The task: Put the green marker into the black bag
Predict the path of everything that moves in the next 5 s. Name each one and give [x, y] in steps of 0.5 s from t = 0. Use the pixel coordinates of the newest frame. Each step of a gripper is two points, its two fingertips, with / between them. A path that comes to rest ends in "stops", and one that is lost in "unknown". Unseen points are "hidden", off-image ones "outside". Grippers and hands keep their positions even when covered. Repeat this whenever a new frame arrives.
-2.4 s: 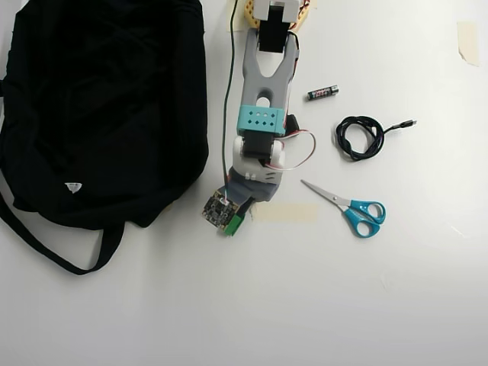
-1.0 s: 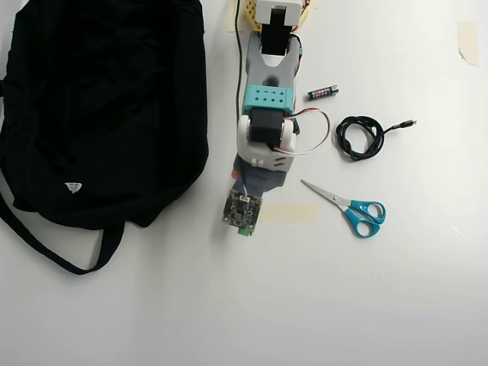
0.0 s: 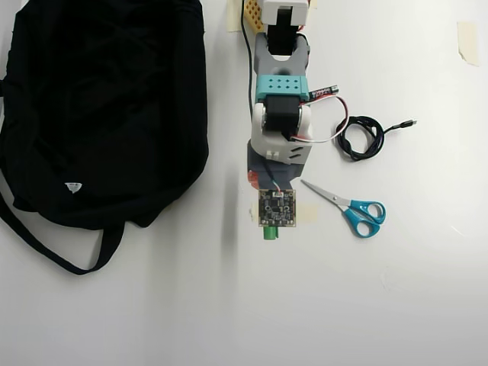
green marker: [271, 196] [271, 196] [271, 196] [270, 195] [270, 192] [266, 187] [250, 173] [233, 161] [199, 140] [164, 104] [129, 69]
gripper: [276, 203]/[272, 206] [276, 202]/[272, 206] [275, 202]/[271, 206] [275, 202]/[271, 206] [275, 203]/[271, 207] [269, 196]/[265, 199] [251, 183]/[247, 186] [240, 174]/[235, 176] [201, 161]/[196, 162] [162, 132]/[157, 132] [109, 64]/[104, 61]

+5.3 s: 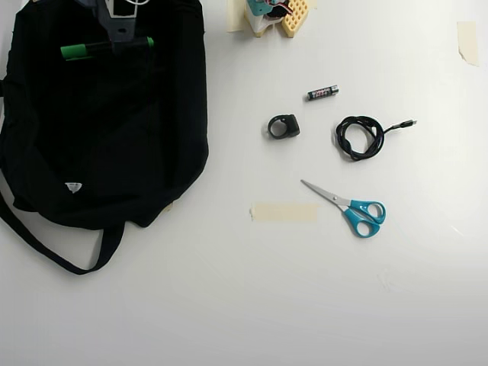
green marker: [108, 47] [116, 60] [124, 69] stops
gripper: [100, 58]/[94, 54] [104, 67]/[68, 47] [198, 118]/[198, 118] [249, 119]/[248, 119] [280, 104]/[280, 104] [283, 94]/[283, 94] [287, 92]/[287, 92] [281, 92]/[281, 92] stops

